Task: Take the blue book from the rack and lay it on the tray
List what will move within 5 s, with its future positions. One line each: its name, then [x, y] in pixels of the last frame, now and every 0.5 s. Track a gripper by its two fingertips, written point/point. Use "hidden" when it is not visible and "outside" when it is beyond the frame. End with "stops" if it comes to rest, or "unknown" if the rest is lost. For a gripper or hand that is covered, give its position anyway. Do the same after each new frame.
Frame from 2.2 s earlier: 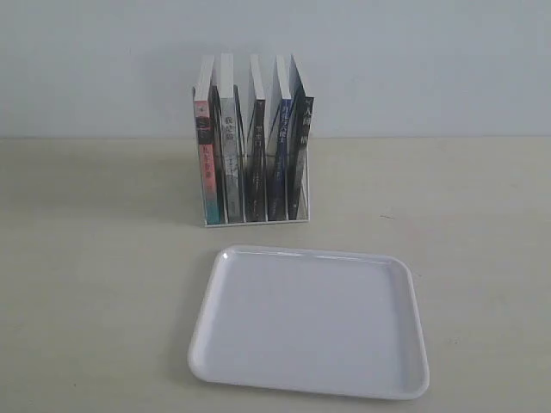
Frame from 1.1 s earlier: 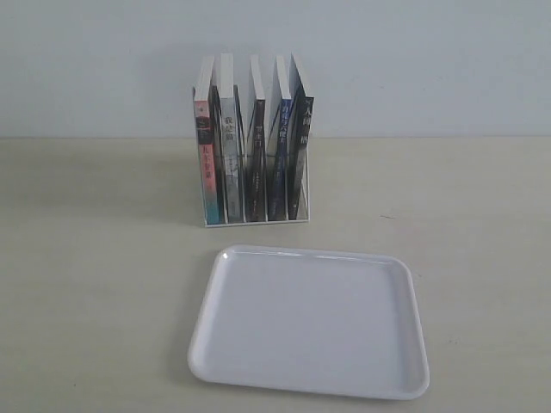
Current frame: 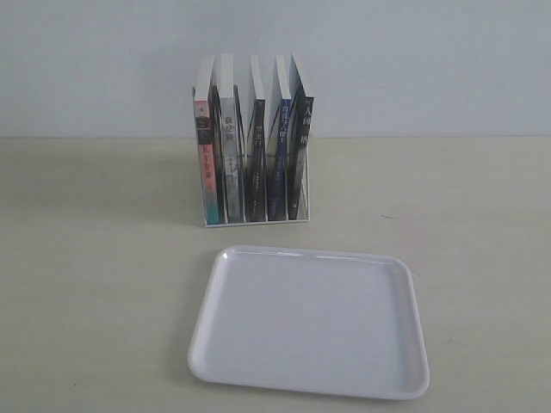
blue book: [279, 138] [279, 138] [279, 138] [279, 138] [279, 138] [279, 138] [279, 138] [278, 138] [274, 138] [265, 138] [268, 138]
black book: [299, 138] [299, 138] [299, 138] [299, 138] [299, 138] [299, 138] [299, 138] [300, 134] [304, 114] [302, 86] [301, 101]
dark brown book: [257, 140] [257, 140] [257, 140] [257, 140] [257, 140] [257, 140] [257, 140] [256, 140] [253, 140] [247, 140] [245, 140]
robot's right gripper: outside outside outside [456, 16]/[456, 16] [329, 47]/[330, 47] [289, 77]/[317, 80] [287, 107]/[314, 109] [294, 108]/[304, 109] [301, 62]/[310, 63] [303, 44]/[312, 45] [303, 45]/[312, 46]

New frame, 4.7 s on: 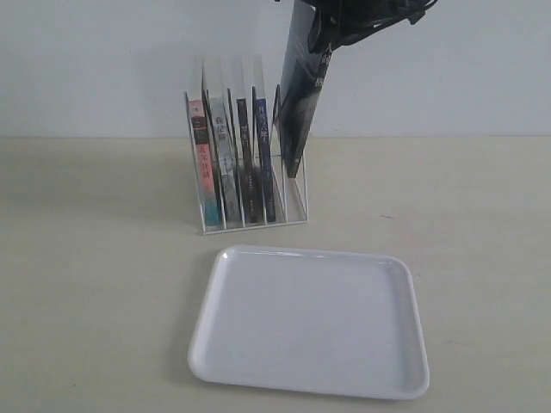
blue book: [264, 138] [270, 138] [279, 139] stops
black book: [302, 86] [300, 108] [303, 132] stops
dark brown book: [245, 140] [245, 140] [249, 140] [254, 140] [255, 140] [255, 140] [256, 140] [257, 107] [257, 116] [257, 128] [257, 140]
robot's right gripper: [303, 44]/[312, 45] [300, 56]/[309, 57] [300, 99]/[309, 99] [289, 43]/[319, 44] [220, 69]/[251, 67] [239, 89]/[268, 86] [247, 110]/[256, 109] [248, 59]/[257, 59] [248, 60]/[257, 60] [245, 98]/[254, 97] [244, 29]/[281, 26]

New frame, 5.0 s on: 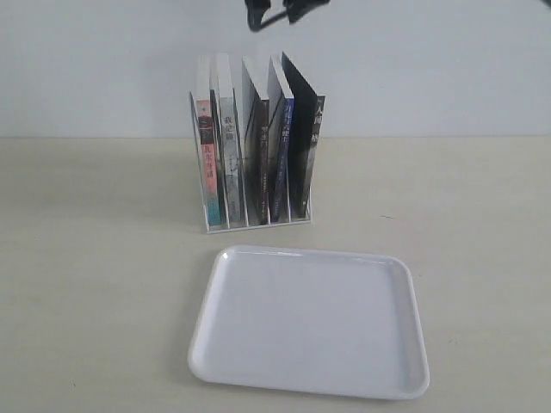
black book: [303, 135] [303, 135] [303, 135] [303, 135] [305, 126] [312, 82] [319, 37] [322, 39] [330, 22] [307, 67] [304, 98]
robot's right gripper: [247, 15]/[284, 12] outside [363, 64]/[363, 64] [293, 63]/[325, 59] [288, 85]/[318, 81] [298, 107]/[306, 106] outside outside outside [307, 14]/[316, 14] [296, 61]/[304, 60]

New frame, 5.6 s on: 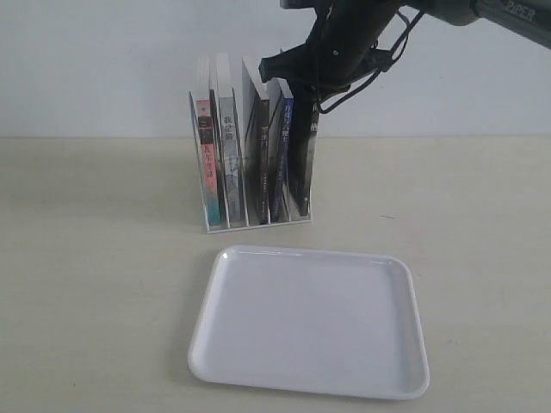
blue book: [280, 139] [280, 139] [280, 139] [280, 139] [281, 133] [289, 82] [295, 50] [307, 32] [387, 11] [489, 38] [361, 139]
robot's right gripper: [295, 101]/[303, 100] [282, 59]/[312, 58] [257, 72]/[287, 72] [262, 85]/[291, 85] [273, 109]/[282, 109] outside outside outside outside outside [405, 57]/[423, 54]

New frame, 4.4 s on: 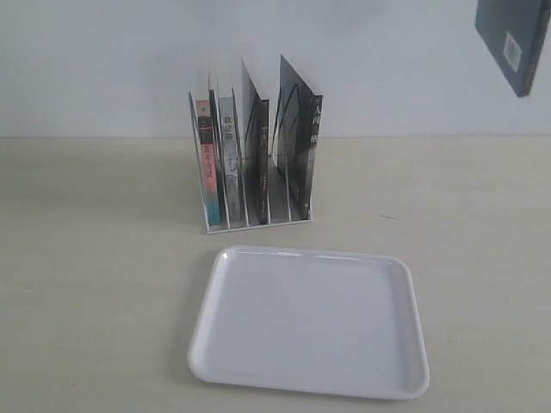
blue book: [515, 17] [387, 119] [331, 151] [323, 136] [367, 169] [425, 213] [412, 237] [400, 245] [384, 256] [367, 268] [354, 280]
robot's right gripper: outside [460, 47]/[476, 45] [197, 187]/[212, 178] [291, 88]/[307, 82] [443, 55]/[460, 51] [414, 153]/[428, 149] [395, 183]/[408, 179] [372, 191]/[384, 188] [354, 198]/[372, 194] [307, 232]/[339, 229] [303, 241]/[344, 238]

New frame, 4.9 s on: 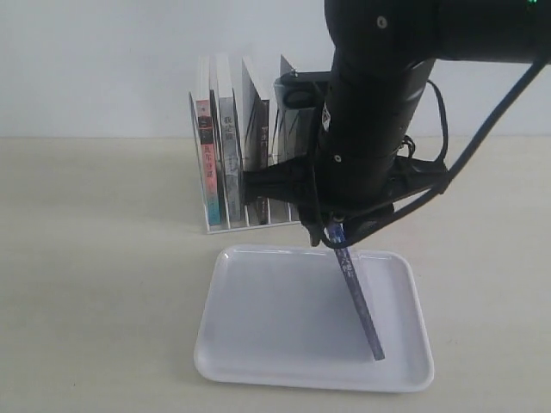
blue book: [354, 277] [353, 289] [341, 299] [322, 307] [307, 313] stops
robot's right gripper: [302, 237]/[336, 235] [283, 242]/[335, 241] [274, 243]/[323, 242] [259, 226]/[304, 228] [278, 224]/[280, 224] [260, 197]/[262, 197] [356, 142]/[357, 141] [438, 135]/[440, 134] outside outside outside

